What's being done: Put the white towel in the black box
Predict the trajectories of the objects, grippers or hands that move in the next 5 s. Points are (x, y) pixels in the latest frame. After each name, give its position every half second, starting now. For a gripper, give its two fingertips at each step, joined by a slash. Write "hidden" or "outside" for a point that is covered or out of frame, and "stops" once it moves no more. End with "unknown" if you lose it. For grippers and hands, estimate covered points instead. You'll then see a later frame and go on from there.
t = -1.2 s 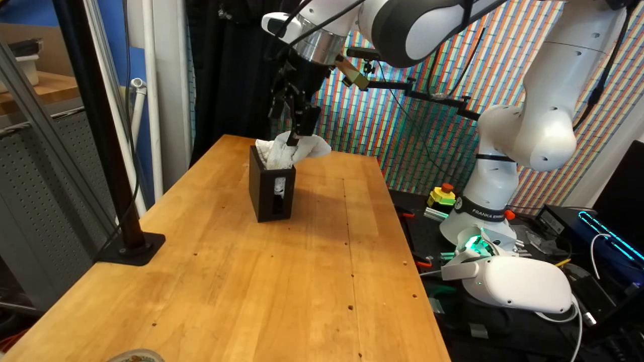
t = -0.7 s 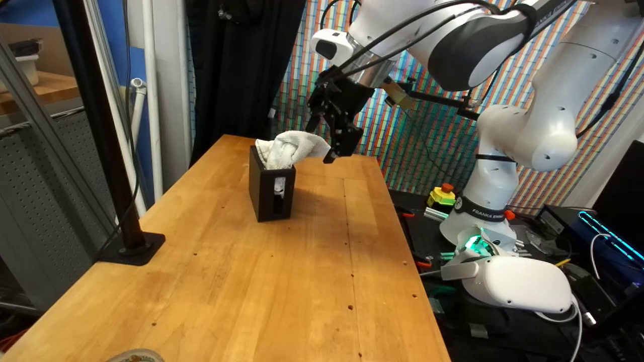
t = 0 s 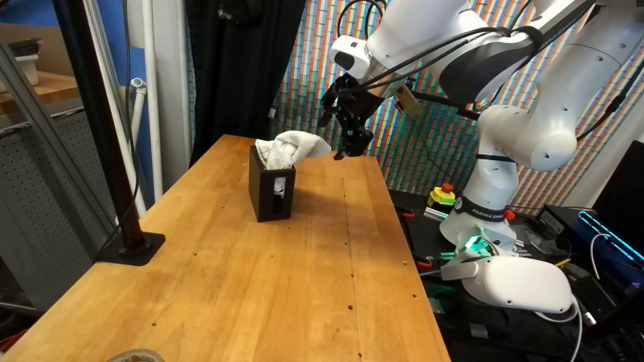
white towel: (285, 157) (284, 157) (284, 157) (281, 157) (277, 160) (270, 163) (263, 166) (261, 167) (265, 169) (269, 171) (273, 173)
gripper: (321, 127)/(336, 157) (314, 128)/(325, 150) (312, 141)/(314, 146) (304, 135)/(305, 137) (292, 143)/(293, 145) (279, 147)/(280, 149) (267, 150)/(268, 152) (263, 156)/(264, 158) (266, 170)/(268, 172) (273, 173)/(274, 174) (279, 170)/(280, 172)

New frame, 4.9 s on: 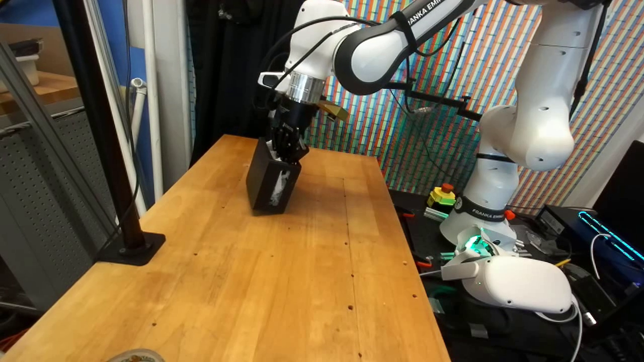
white towel: (275, 173) (263, 176) (258, 176) (253, 176) (250, 174) (250, 174) (250, 176) (252, 176) (258, 172) (265, 169) (266, 167)
black box: (273, 178) (263, 180) (257, 181) (252, 182) (249, 185) (249, 185) (249, 185) (251, 183) (258, 178) (264, 173) (266, 171)
gripper: (279, 172)/(281, 173) (266, 174)/(267, 175) (257, 177)/(258, 178) (251, 172)/(259, 179) (236, 131)/(259, 153) (241, 129)/(253, 144) (247, 147)/(247, 148) (245, 165)/(246, 166) (256, 175)/(256, 176) (267, 175)/(267, 176) (269, 173)/(270, 174)

